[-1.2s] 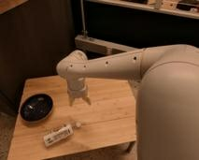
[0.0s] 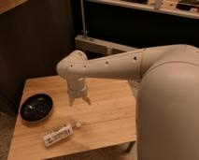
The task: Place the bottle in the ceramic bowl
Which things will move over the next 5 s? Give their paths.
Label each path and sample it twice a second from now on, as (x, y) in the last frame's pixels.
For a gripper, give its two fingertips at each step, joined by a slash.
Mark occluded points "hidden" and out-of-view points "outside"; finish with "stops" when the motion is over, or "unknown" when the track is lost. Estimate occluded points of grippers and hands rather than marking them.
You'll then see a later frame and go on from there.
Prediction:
robot's right gripper: (70, 104)/(90, 102) (70, 104)/(90, 102) (69, 104)/(88, 100) (66, 109)/(81, 96) (68, 112)/(74, 95) (68, 112)/(73, 95) (66, 116)/(68, 97) (66, 124)/(57, 106) (66, 131)/(57, 113) (69, 136)/(61, 119) (70, 141)/(62, 124)

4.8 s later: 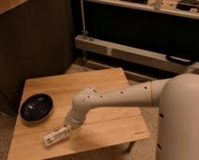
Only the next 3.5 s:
clear bottle with white label: (61, 134) (60, 140) (59, 140) (54, 136) (48, 125) (42, 115) (42, 109) (41, 105)
robot's right gripper: (70, 139)/(62, 123) (69, 143)/(62, 126) (67, 144)/(59, 128) (61, 138)/(58, 132) (54, 124)/(53, 123) (49, 111)/(48, 109) (49, 102)/(48, 98) (48, 109)/(45, 96)

